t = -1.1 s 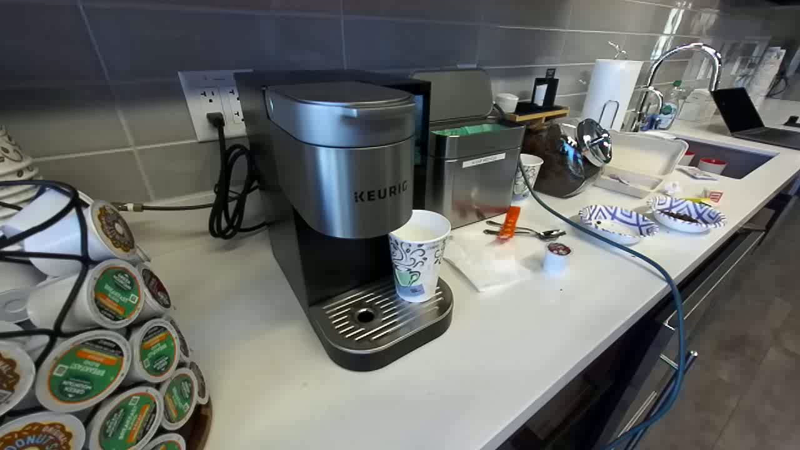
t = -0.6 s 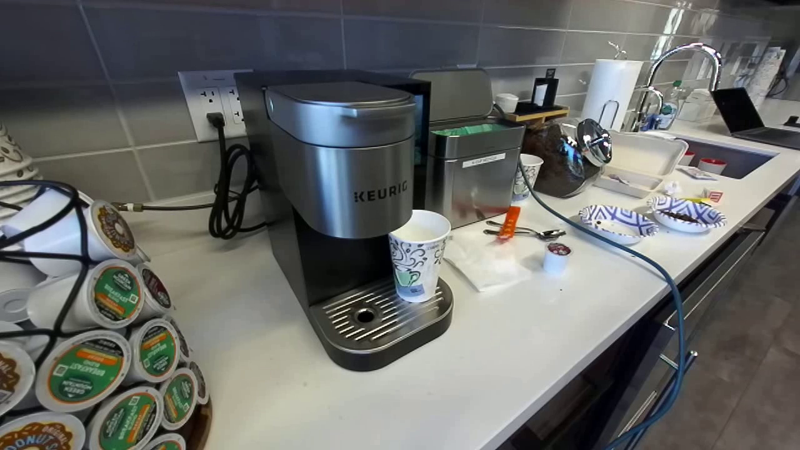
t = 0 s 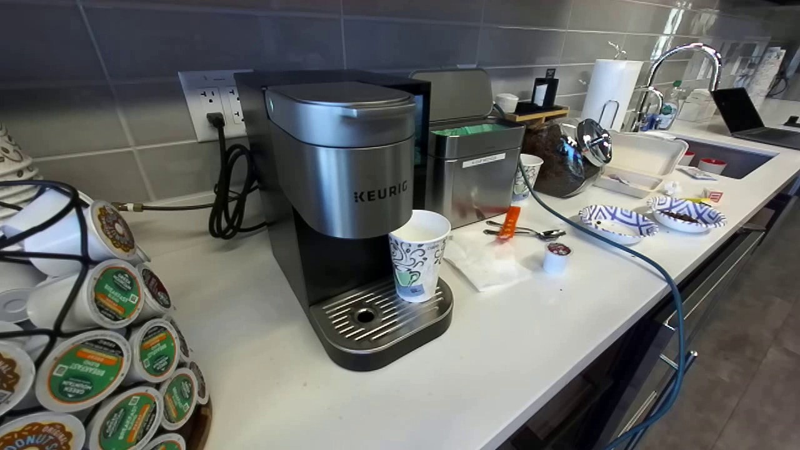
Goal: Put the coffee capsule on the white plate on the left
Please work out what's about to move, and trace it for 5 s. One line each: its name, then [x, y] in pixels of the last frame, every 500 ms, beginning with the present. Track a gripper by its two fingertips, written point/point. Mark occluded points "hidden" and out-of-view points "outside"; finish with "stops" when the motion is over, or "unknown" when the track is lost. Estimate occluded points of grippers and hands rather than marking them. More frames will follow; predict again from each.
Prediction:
white coffee capsule: [556, 257] [556, 257] [556, 257] [556, 257] [556, 257] [556, 257] [556, 257] [561, 244] [601, 205] [648, 181] [645, 196]
gripper: outside outside [691, 181]/[682, 200] [649, 225]/[640, 250] [607, 232]/[594, 250] [575, 244]/[558, 264] [565, 240]/[547, 261] [556, 245]/[545, 257] [606, 188]/[591, 195] [665, 170]/[645, 170] [654, 195]/[632, 195]

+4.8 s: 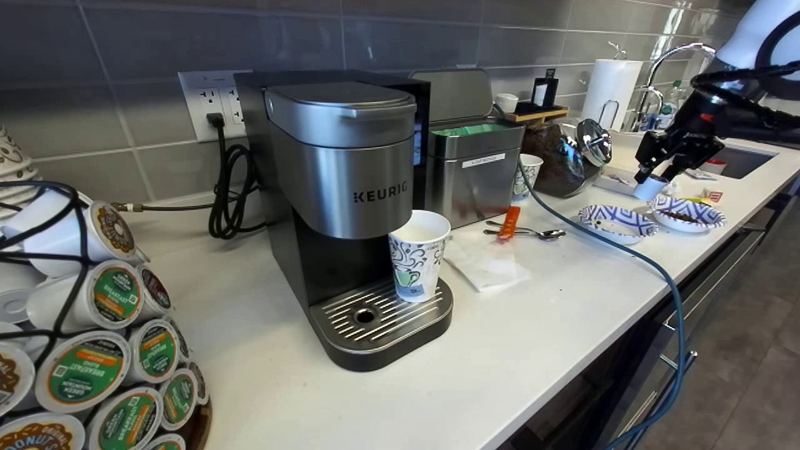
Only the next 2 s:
white coffee capsule: [650, 186] [636, 210] [620, 209] [615, 216] [612, 220]
gripper: [660, 183]/[639, 181] [648, 204]/[626, 205] [631, 202]/[609, 204] [627, 212]/[606, 215] [626, 207]/[590, 210]

